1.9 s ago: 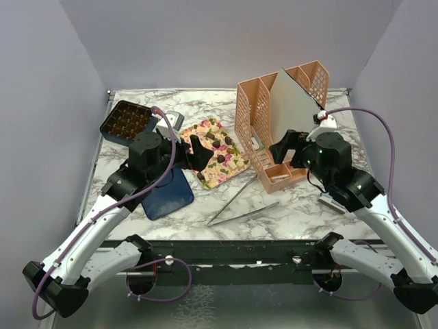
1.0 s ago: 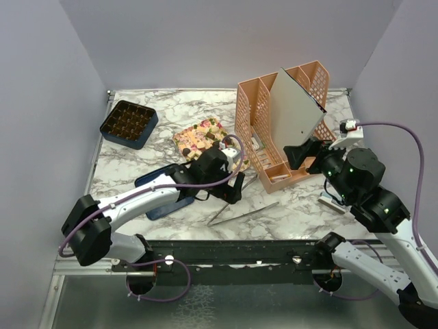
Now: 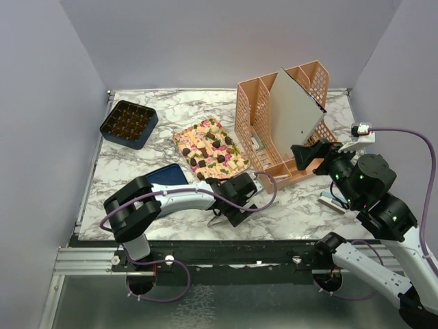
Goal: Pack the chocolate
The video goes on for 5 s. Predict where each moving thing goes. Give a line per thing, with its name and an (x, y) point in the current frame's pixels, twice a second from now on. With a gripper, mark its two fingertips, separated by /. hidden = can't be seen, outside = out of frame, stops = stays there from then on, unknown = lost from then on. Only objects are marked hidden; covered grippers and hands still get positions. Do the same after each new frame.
metal tongs: (242, 206) (241, 206) (241, 202) (239, 190) (226, 172) (200, 164) (191, 162) (193, 165) stops
robot's left gripper: (224, 202)/(237, 220) (228, 203)/(239, 218) (229, 202)/(239, 215) (231, 189)/(242, 201) (218, 175)/(232, 183) (191, 166)/(204, 168) (185, 168)/(197, 170) (184, 171)/(194, 173) (183, 170)/(193, 172) (185, 169)/(194, 172) (187, 168)/(195, 171)
robot's right gripper: (294, 145)/(318, 146) (298, 144)/(323, 145) (297, 145)/(322, 147) (292, 148)/(315, 151) (292, 148)/(314, 151) (288, 151)/(310, 152) stops

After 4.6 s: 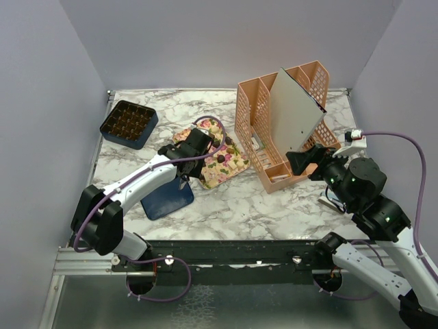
metal tongs: (195, 167) (195, 167) (195, 167) (195, 166) (194, 161) (184, 142) (151, 122) (131, 115) (127, 114) (126, 115) (135, 117)
robot's left gripper: (185, 169)/(194, 172) (186, 168)/(195, 171) (186, 168)/(195, 171) (187, 169)/(194, 171) (188, 165)/(194, 167) (180, 138)/(187, 139) (135, 123)/(143, 122) (118, 117)/(125, 115) (120, 114)/(126, 112) (119, 115)/(128, 113) (120, 112)/(129, 110)

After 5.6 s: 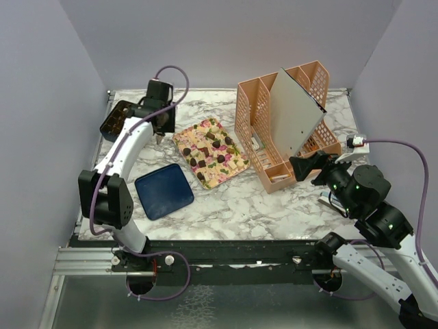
metal tongs: (164, 123) (179, 145) (176, 154) (175, 157) (176, 159) (176, 159) (176, 162) (177, 164) (177, 162) (173, 151) (154, 132)
robot's left gripper: (160, 128)/(169, 129) (174, 150)/(183, 152) (172, 158)/(181, 160) (170, 161)/(179, 163) (169, 163)/(179, 165) (169, 162)/(179, 165) (170, 165)/(179, 167) (172, 166)/(181, 168) (173, 166)/(180, 168) (170, 156)/(177, 157) (145, 136)/(152, 135)

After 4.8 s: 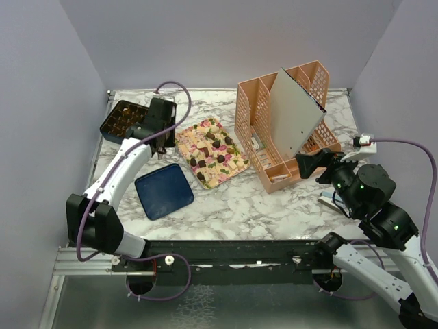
metal tongs: (167, 138) (135, 123) (132, 121) (132, 120) (132, 119) (135, 118) (167, 127) (181, 149) (181, 158) (181, 160) (182, 165)
robot's left gripper: (162, 141)/(169, 141) (132, 129)/(139, 127) (125, 122)/(132, 120) (127, 123)/(135, 121) (128, 124)/(136, 122) (131, 119)/(140, 117) (163, 130)/(173, 131) (176, 156)/(185, 158) (175, 165)/(185, 168) (176, 165)/(186, 167) (178, 169)/(186, 171)

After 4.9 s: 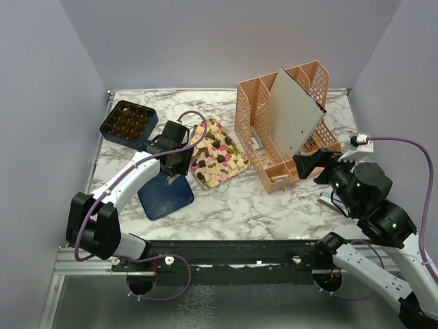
metal tongs: (182, 165) (182, 166) (182, 162) (177, 142) (157, 125) (142, 120) (140, 122) (141, 124) (146, 122) (151, 120) (187, 133)
cream chocolate piece: (194, 147) (194, 147) hidden hidden hidden hidden hidden hidden hidden hidden (140, 114)
robot's left gripper: (178, 169)/(186, 171) (179, 169)/(185, 171) (177, 165)/(183, 166) (174, 143)/(180, 144) (143, 131)/(149, 130) (137, 126)/(142, 125) (138, 125)/(144, 124) (135, 127)/(142, 125) (137, 126)/(145, 125) (151, 126)/(159, 125) (182, 138)/(190, 140)

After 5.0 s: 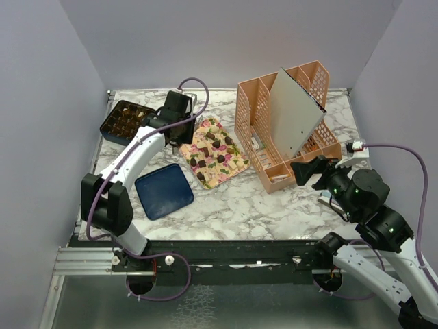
metal tongs: (187, 133) (190, 154) (188, 153) (188, 153) (189, 156) (189, 155) (182, 144) (157, 128) (148, 126) stops
robot's left gripper: (182, 138)/(190, 139) (182, 158)/(191, 161) (180, 156)/(189, 159) (181, 156)/(190, 159) (182, 156)/(191, 159) (184, 155)/(191, 157) (179, 149)/(185, 151) (150, 131)/(157, 130) (142, 129)/(148, 128) (142, 130)/(151, 128) (142, 126)/(151, 124)

